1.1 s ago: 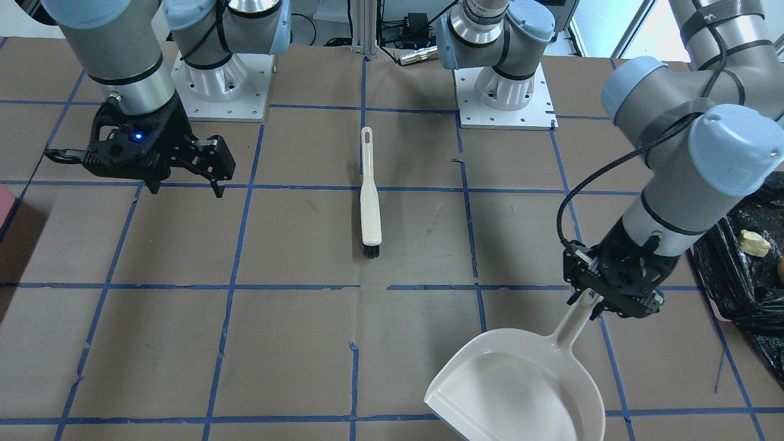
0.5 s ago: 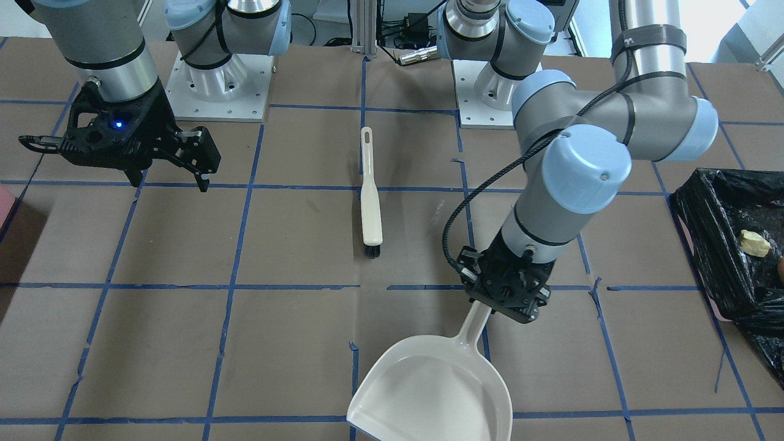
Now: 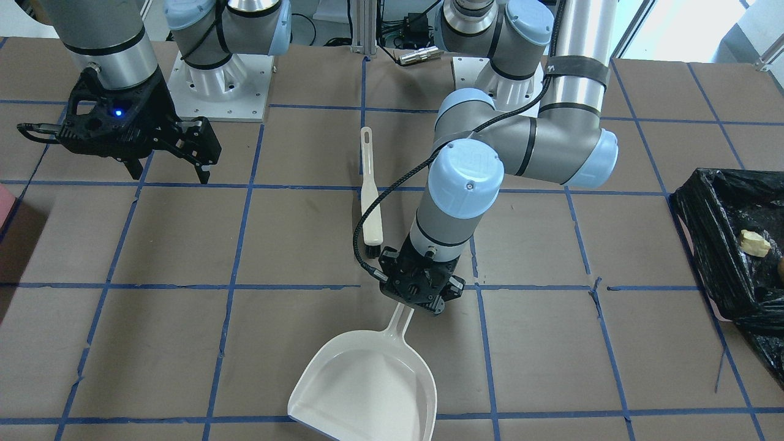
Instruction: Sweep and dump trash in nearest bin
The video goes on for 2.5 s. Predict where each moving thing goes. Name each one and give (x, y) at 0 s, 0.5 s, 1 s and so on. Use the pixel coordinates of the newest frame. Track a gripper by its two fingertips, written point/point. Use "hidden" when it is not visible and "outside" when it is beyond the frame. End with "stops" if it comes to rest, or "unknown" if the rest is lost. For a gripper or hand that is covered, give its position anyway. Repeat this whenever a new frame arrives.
white dustpan: (366, 380) (357, 375) (348, 370) stops
robot's left gripper: (418, 299)/(402, 292) (391, 293)/(375, 288) (382, 283)/(366, 279) (405, 282)/(363, 270) (491, 240)/(438, 231) (541, 152)/(481, 146)

